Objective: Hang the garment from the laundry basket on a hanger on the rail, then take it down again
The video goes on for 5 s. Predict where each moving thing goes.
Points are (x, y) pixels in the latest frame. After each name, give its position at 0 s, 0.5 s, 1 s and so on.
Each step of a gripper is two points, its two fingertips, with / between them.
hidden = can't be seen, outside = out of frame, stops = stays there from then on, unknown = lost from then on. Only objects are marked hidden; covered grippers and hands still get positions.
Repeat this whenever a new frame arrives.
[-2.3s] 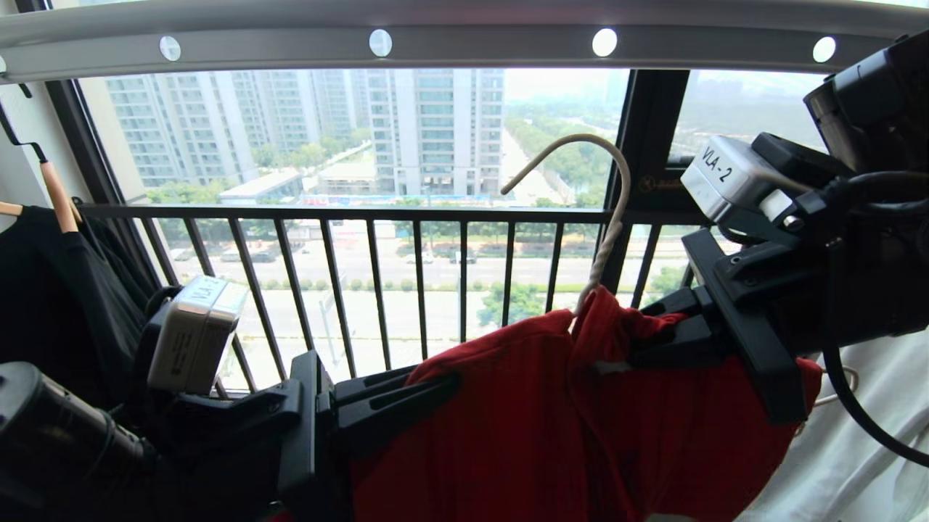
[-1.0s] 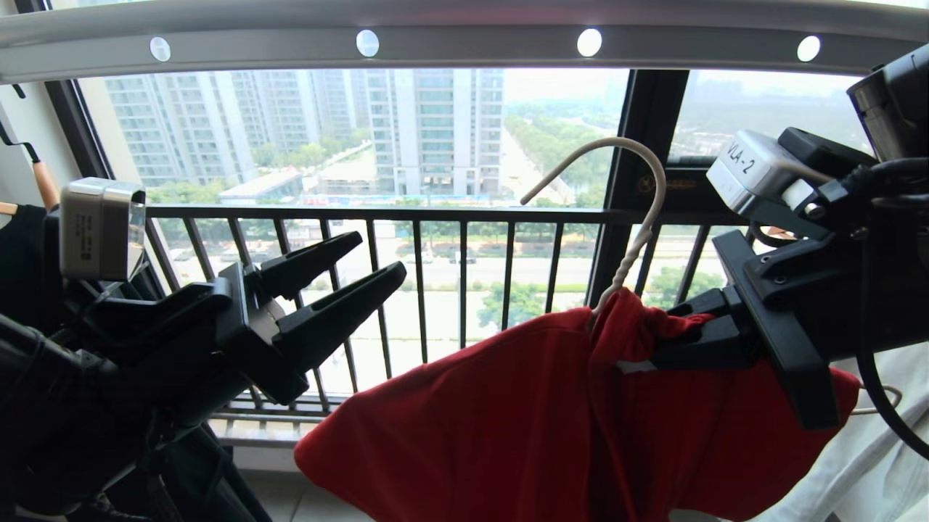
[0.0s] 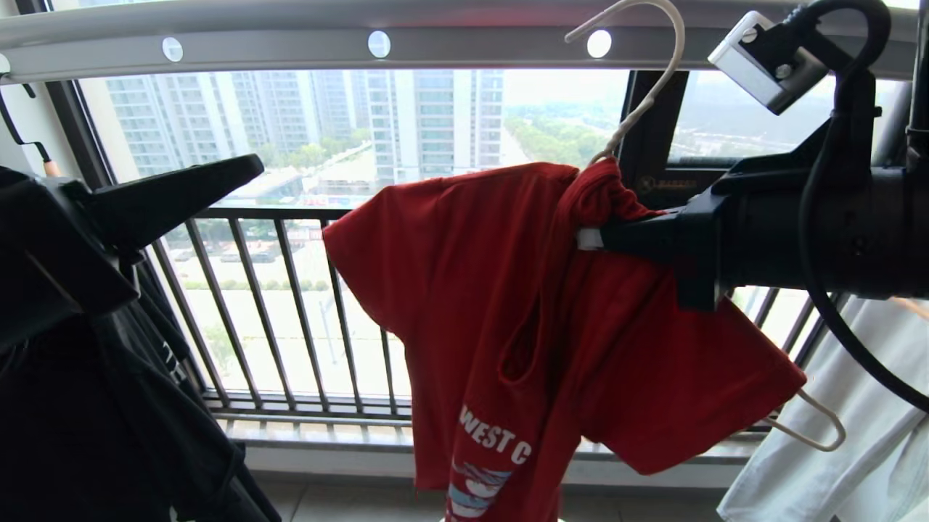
red printed T-shirt: (540, 331) (561, 316) (566, 305) (560, 303) (562, 305) (560, 310) (553, 317) (559, 319) (565, 322) (575, 319) (587, 320)
white wire hanger: (588, 229) (603, 208) (605, 194) (596, 193) (594, 195) (592, 200) (586, 207) (590, 209) (595, 211) (598, 209) (610, 210)
robot's left gripper: (256, 160)/(258, 160) (249, 145)/(250, 144) (252, 155)/(254, 154) (249, 153)/(251, 152) (246, 150)/(248, 150) (244, 147)/(245, 146) (234, 141)/(236, 140) (226, 135)/(227, 135) (233, 144)/(235, 144) (272, 175)/(274, 174) (295, 191)/(297, 190)
robot's right gripper: (586, 238)/(591, 236) (608, 219)/(612, 217) (600, 195)/(605, 193) (594, 192)/(598, 191) (585, 199)/(590, 198) (579, 201)/(584, 200) (564, 211)/(593, 203) (590, 243)/(645, 225) (668, 258)/(741, 237) (788, 272)/(809, 271) (801, 382)/(802, 382)

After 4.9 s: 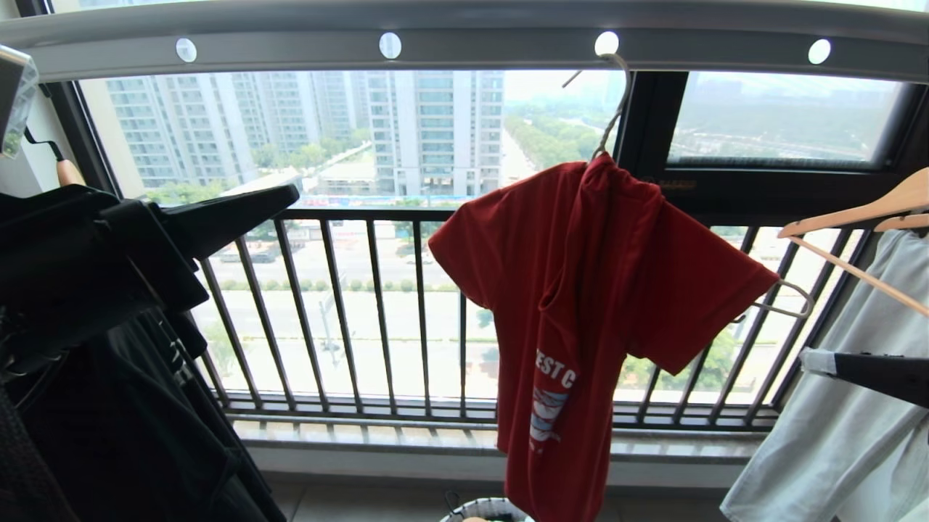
red printed T-shirt: (586, 319) (589, 322) (573, 322) (576, 325) (583, 326) (577, 322) (576, 320) (580, 322) (589, 329) (610, 334) (621, 342)
robot's left gripper: (290, 187)/(292, 187) (305, 200)/(307, 199) (303, 199)/(305, 199) (303, 200)/(305, 199) (306, 208)/(308, 208) (312, 213)/(314, 213) stops
robot's right gripper: (805, 362)/(806, 362) (782, 393)/(794, 391) (716, 380)/(749, 370) (667, 403)/(719, 383) (660, 397)/(718, 382) (638, 355)/(699, 342) (630, 354)/(662, 346) (655, 356)/(656, 356) (689, 381)/(690, 380) (731, 418)/(732, 418) (761, 423)/(762, 423)

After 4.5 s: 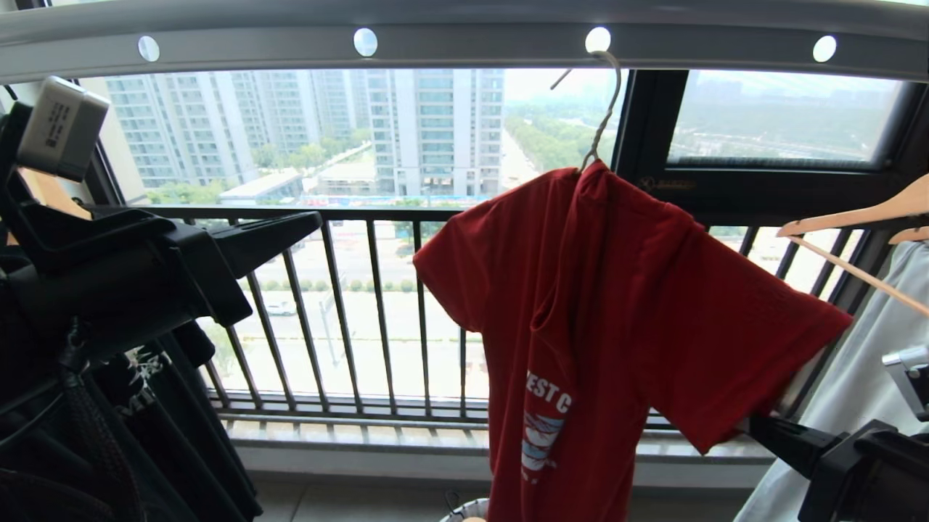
red printed T-shirt: (610, 334) (620, 342) (630, 350) (639, 357) (643, 361) (646, 364) (646, 365) (629, 365) (612, 360) (619, 360) (600, 360)
white wire hanger: (613, 220) (615, 220) (617, 220) (618, 221) (618, 227) (617, 232) (619, 237) (613, 238) (600, 230) (601, 229) (588, 232)
robot's left gripper: (313, 214)/(315, 214) (312, 213)/(314, 213) (309, 209)/(311, 209) (309, 209)/(311, 209) (309, 209)/(311, 209) (309, 209)/(311, 209) (308, 208)/(311, 208) (307, 203)/(309, 203) (303, 198)/(305, 198) (314, 207)/(316, 207) (334, 220)/(336, 220)
robot's right gripper: (728, 414)/(729, 414) (759, 422)/(760, 422) (792, 465)/(793, 465) (826, 490)/(828, 490) (833, 487)/(834, 487) (839, 519)/(840, 519) outside/(861, 520) outside outside (916, 472)/(918, 471) (841, 279)/(842, 278)

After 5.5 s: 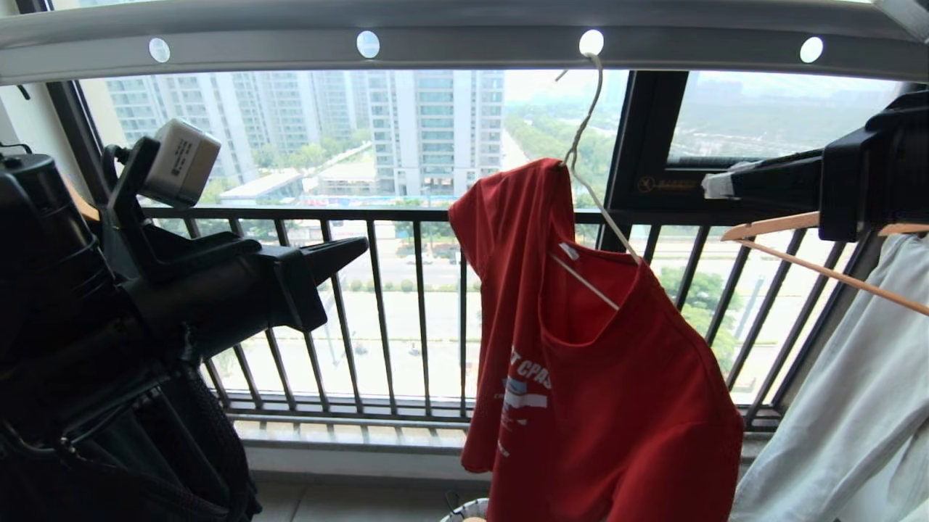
red printed T-shirt: (598, 362) (632, 367) (621, 362) (578, 357) (581, 357) (584, 357) (590, 356) (595, 354) (598, 357) stops
white wire hanger: (588, 238) (611, 247) (607, 246) (581, 238) (579, 235) (582, 238) (591, 240) (584, 232) stops
robot's left gripper: (362, 238)/(364, 238) (362, 236)/(365, 236) (360, 233)/(362, 233) (362, 242)/(364, 242) (361, 241)/(363, 242) (358, 238)/(361, 239) (358, 237)/(361, 237) (434, 297)/(437, 298) (493, 259)/(526, 266) (493, 229)/(555, 242) (490, 221)/(558, 236)
robot's right gripper: (709, 191)/(729, 182) (582, 194)/(638, 170) (574, 206)/(617, 186) (594, 204)/(595, 203) (594, 201)/(599, 199) (566, 213)/(612, 187) (586, 209)/(588, 208) (589, 205)/(591, 204) stops

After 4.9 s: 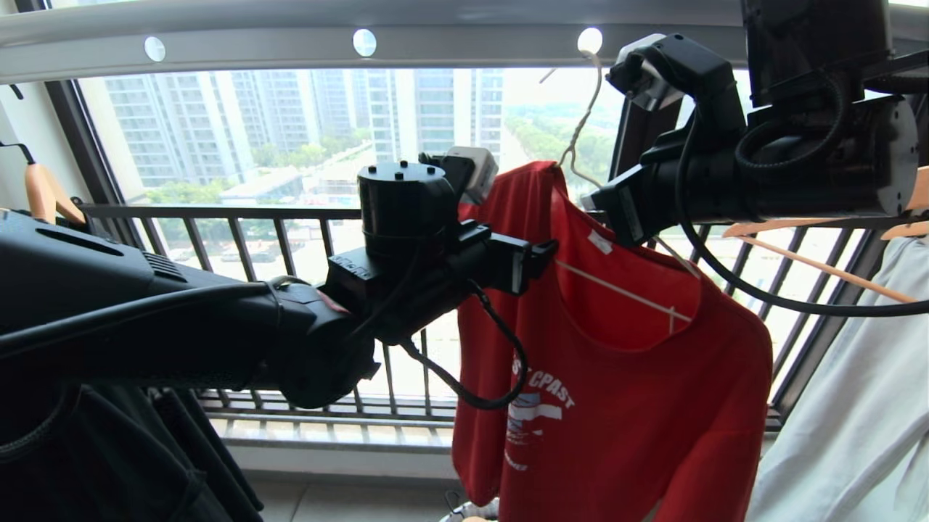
robot's left gripper: (489, 222)/(559, 237) (508, 222)/(538, 228) (498, 201)/(500, 201) (447, 151)/(450, 151) (462, 166)/(465, 166) (467, 166)/(469, 165) (457, 171)/(495, 169) (419, 199)/(458, 198) (362, 189)/(365, 189) (348, 190)/(351, 190) (275, 250)/(278, 250)
robot's right gripper: (589, 203)/(592, 201) (591, 201)/(593, 200) (594, 200)/(596, 199) (596, 200)/(599, 199) (597, 200)/(599, 198) (596, 199)/(599, 198) (596, 199)/(599, 197) (595, 200)/(597, 198) (584, 208)/(612, 191) (630, 218)/(688, 176) (900, 244)/outside

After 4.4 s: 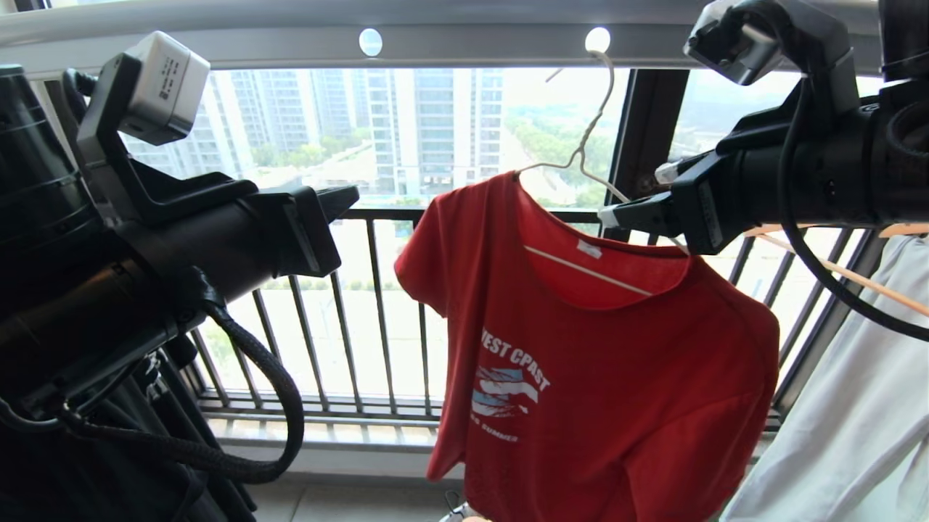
robot's left gripper: (352, 186)/(355, 185) (303, 238)/(306, 238) (77, 245)/(81, 245) outside outside outside outside outside stops
robot's right gripper: (607, 218)/(661, 180) (828, 223)/(866, 185) outside outside outside outside outside stops

